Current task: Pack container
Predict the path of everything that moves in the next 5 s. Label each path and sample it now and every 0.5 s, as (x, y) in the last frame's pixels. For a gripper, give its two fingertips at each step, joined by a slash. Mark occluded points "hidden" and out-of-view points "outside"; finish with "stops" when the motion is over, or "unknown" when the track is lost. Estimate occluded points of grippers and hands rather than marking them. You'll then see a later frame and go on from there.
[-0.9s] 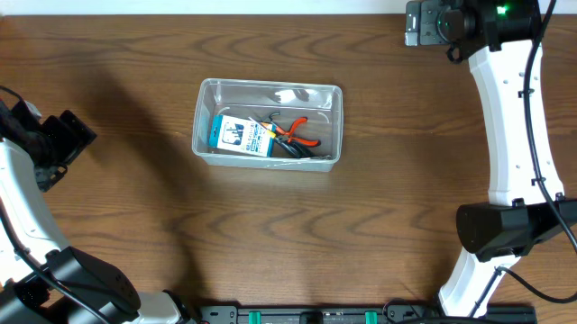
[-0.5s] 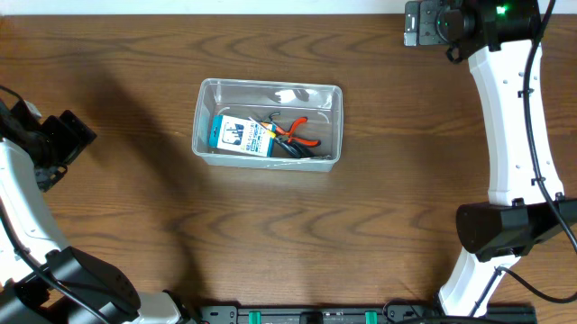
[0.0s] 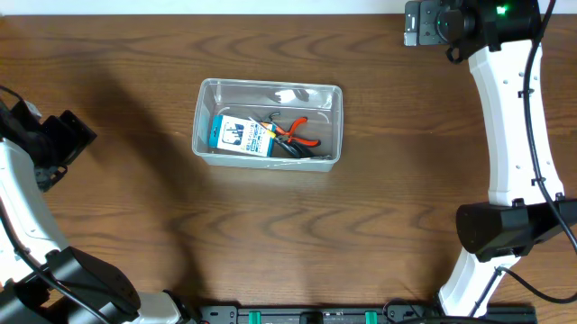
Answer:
robot's left gripper: (64, 168)/(93, 135) (64, 168)/(93, 135) (64, 168)/(93, 135) (64, 168)/(93, 135) (64, 168)/(93, 135) (64, 168)/(93, 135) (64, 168)/(93, 135) (64, 168)/(93, 135) (64, 168)/(93, 135) (64, 168)/(93, 134) (6, 112)/(55, 80)
robot's right gripper: (416, 23)/(471, 20) (402, 13)/(467, 5) (515, 110)/outside (452, 167)/(512, 170) (431, 172)/(483, 174) (416, 179)/(467, 175) (413, 181)/(462, 177) stops

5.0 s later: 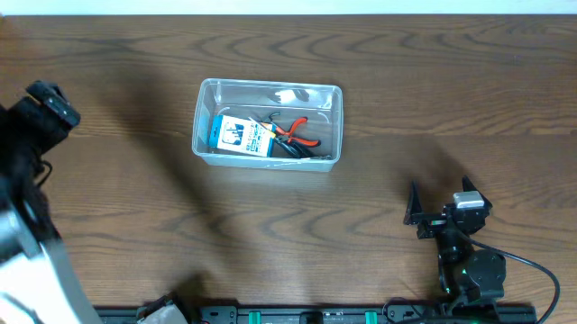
robot's left gripper: (6, 112)/(55, 80) (35, 125)/(99, 105) (103, 175)/(152, 160) (135, 203)/(177, 191) (149, 205)/(189, 195) (150, 204)/(189, 194) stops

